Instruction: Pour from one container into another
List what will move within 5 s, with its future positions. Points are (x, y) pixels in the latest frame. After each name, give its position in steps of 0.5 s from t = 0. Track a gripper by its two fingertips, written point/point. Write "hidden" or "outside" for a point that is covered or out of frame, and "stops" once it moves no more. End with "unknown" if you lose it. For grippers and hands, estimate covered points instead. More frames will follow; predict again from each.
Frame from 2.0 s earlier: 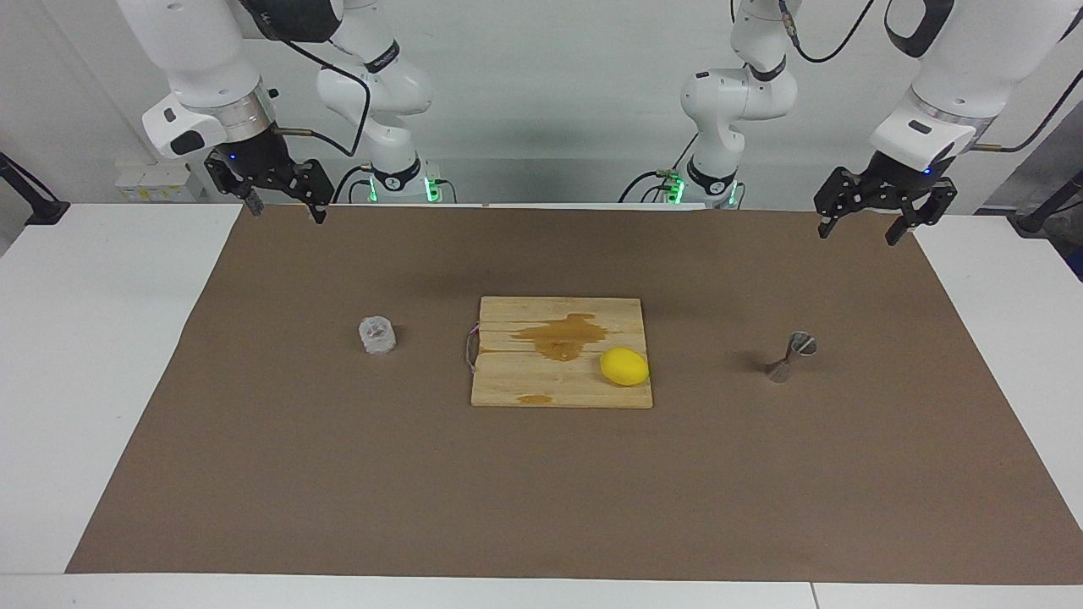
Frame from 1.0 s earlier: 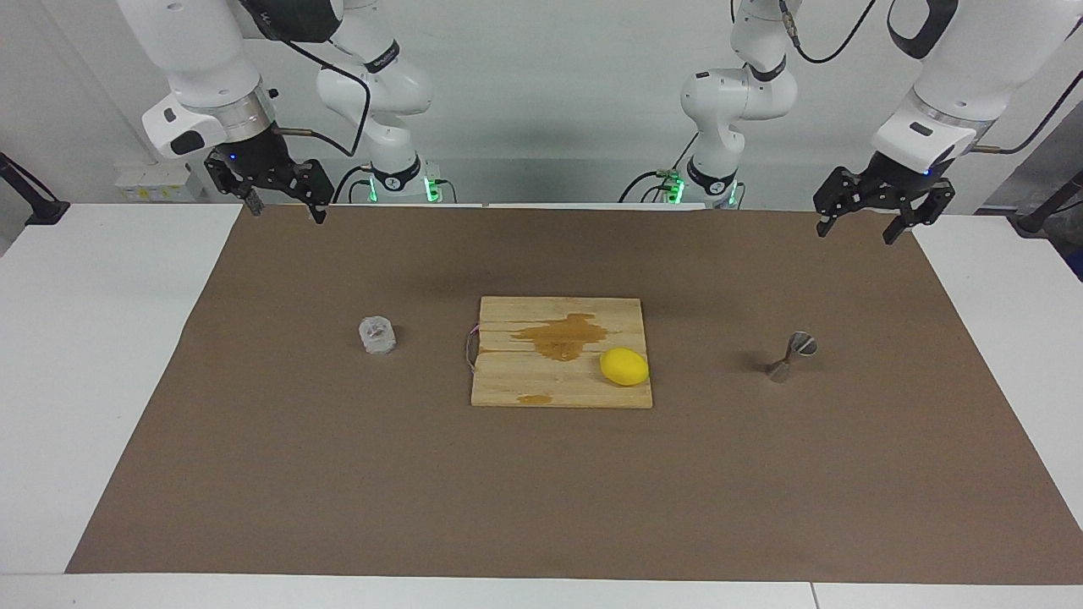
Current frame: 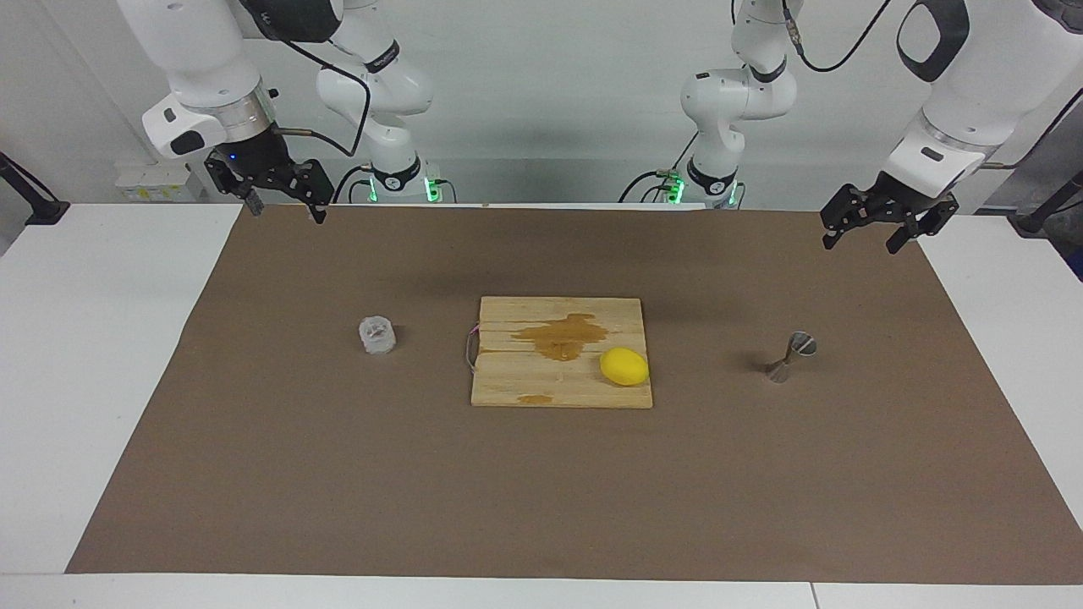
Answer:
robot's left gripper: (831, 244)/(890, 247) (835, 265)/(883, 260) (844, 290)/(875, 275) (856, 323)/(865, 296) (861, 354)/(854, 317) (843, 373)/(833, 334) (827, 382)/(812, 343) (810, 385)/(794, 345) (806, 385)/(791, 345) stops

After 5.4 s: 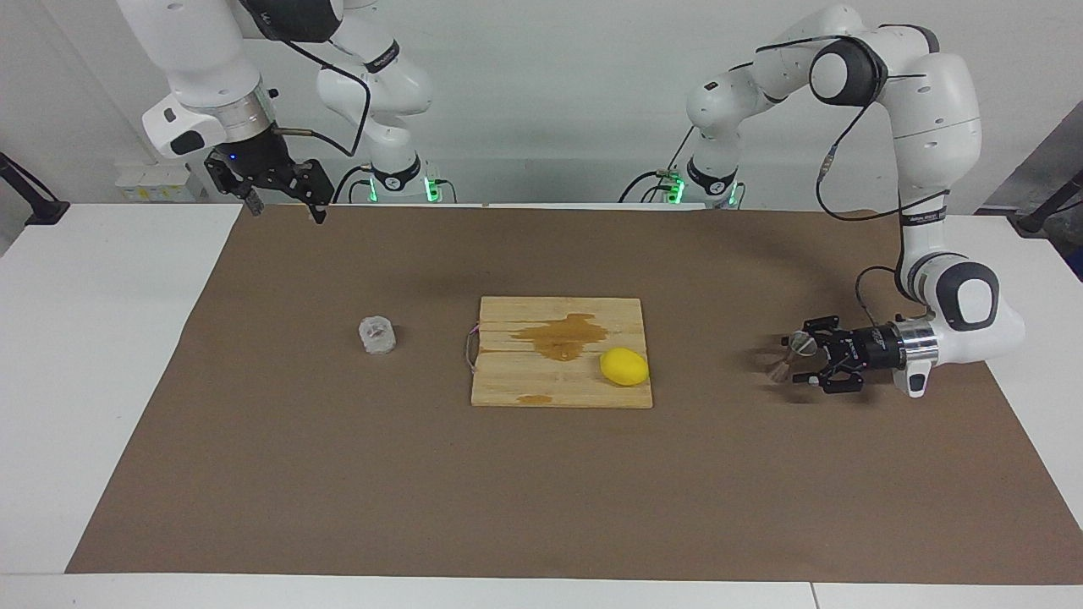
metal jigger: (792, 357) (792, 357) (792, 357) (793, 356) (795, 354) (797, 352) (786, 350) (763, 349) (697, 352) (636, 333) (593, 319)
robot's left gripper: (797, 379)/(785, 344) (795, 374)/(786, 347) (792, 371)/(785, 350) (789, 366)/(785, 354) (791, 364)/(788, 354) (792, 363)/(788, 353) (781, 360)/(777, 350) (756, 361)/(752, 351) (692, 368)/(688, 358) (632, 343)/(628, 333) (588, 333)/(583, 324)

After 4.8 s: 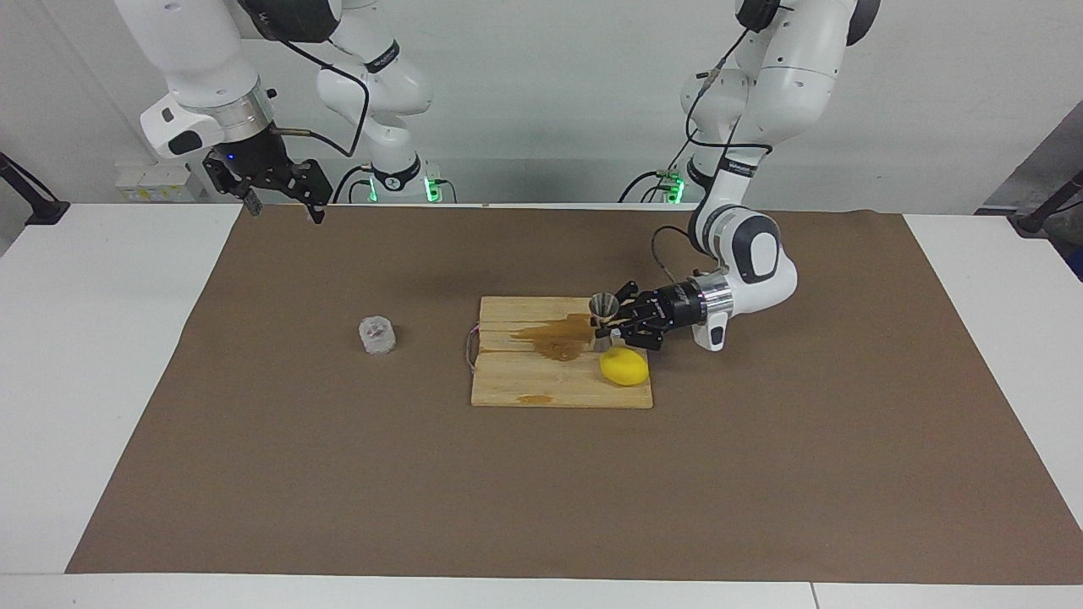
metal jigger: (604, 321) (586, 317) (579, 318) (576, 320) (575, 322) (575, 325) stops
robot's left gripper: (597, 336)/(593, 326) (582, 331)/(577, 323) (578, 334)/(573, 326) (573, 337)/(568, 329) (573, 337)/(568, 330) (573, 339)/(568, 330) (574, 341)/(567, 332) (575, 343)/(567, 331) (580, 347)/(567, 327) (592, 353)/(570, 320) (601, 354)/(578, 320)

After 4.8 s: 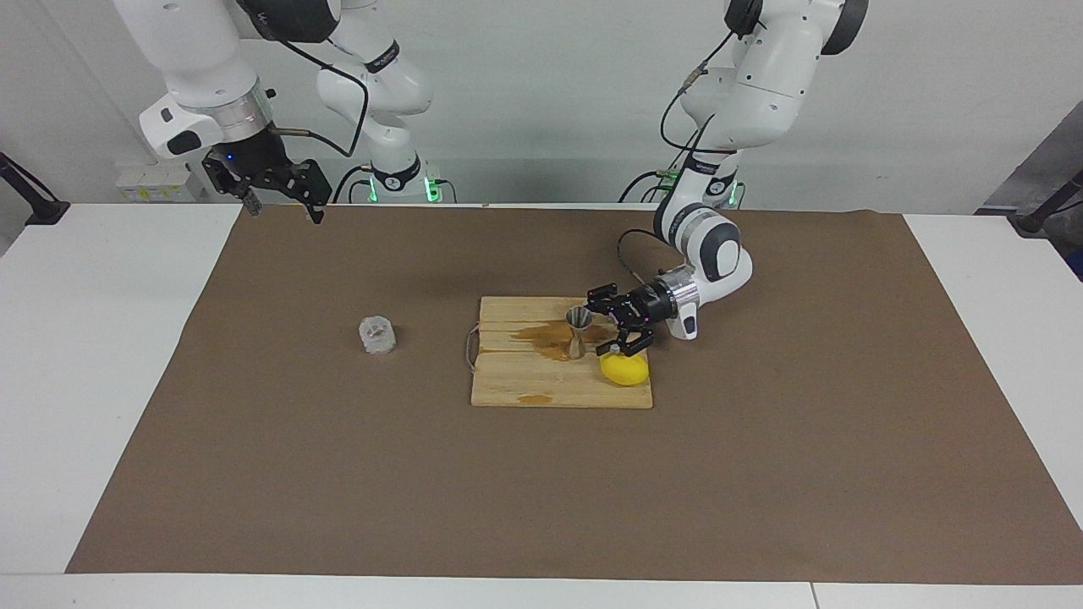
robot's left gripper: (598, 354)/(575, 321) (609, 353)/(584, 321) (635, 347)/(613, 315) (680, 347)/(664, 314) (753, 338)/(741, 309) (792, 338)/(791, 310) (841, 333)/(853, 310) (877, 317)/(908, 304) (872, 298)/(921, 289) (864, 241)/(923, 242) (846, 236)/(904, 238)
robot's right gripper: (259, 211)/(317, 219) (261, 216)/(321, 219) (269, 238)/(331, 226) (294, 266)/(347, 240) (313, 291)/(354, 255) (329, 312)/(358, 271) (341, 329)/(363, 287) (357, 343)/(376, 303) (368, 348)/(384, 309) (377, 354)/(391, 316) (377, 359)/(391, 321)

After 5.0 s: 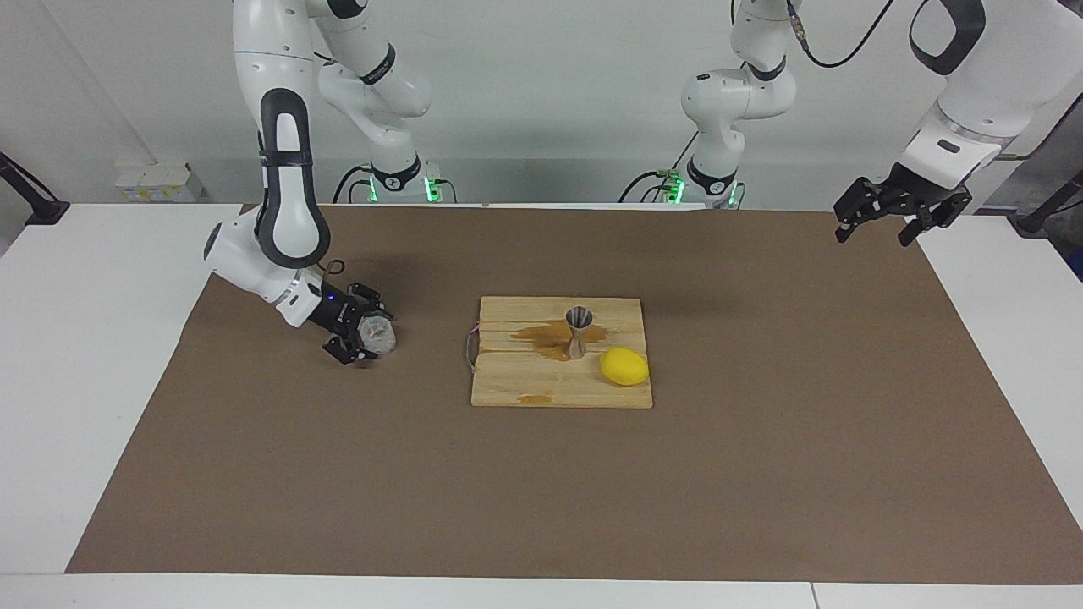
small clear glass: (377, 335) (377, 335) (381, 332) (388, 333) (412, 330) (439, 327) (470, 322) (501, 314) (521, 309) (541, 302) (551, 298)
robot's left gripper: (844, 237)/(903, 239) (841, 232)/(900, 234) (830, 232)/(889, 235) (818, 236)/(877, 240) (821, 236)/(880, 240) (828, 232)/(888, 235) stops
robot's right gripper: (377, 359)/(391, 321) (378, 359)/(391, 322) (384, 353)/(393, 330) (393, 354)/(400, 331) (411, 353)/(419, 330) (443, 349)/(453, 325) (472, 347)/(482, 324) (503, 340)/(513, 316) (517, 334)/(528, 310) (534, 327)/(544, 304) (538, 322)/(548, 300)

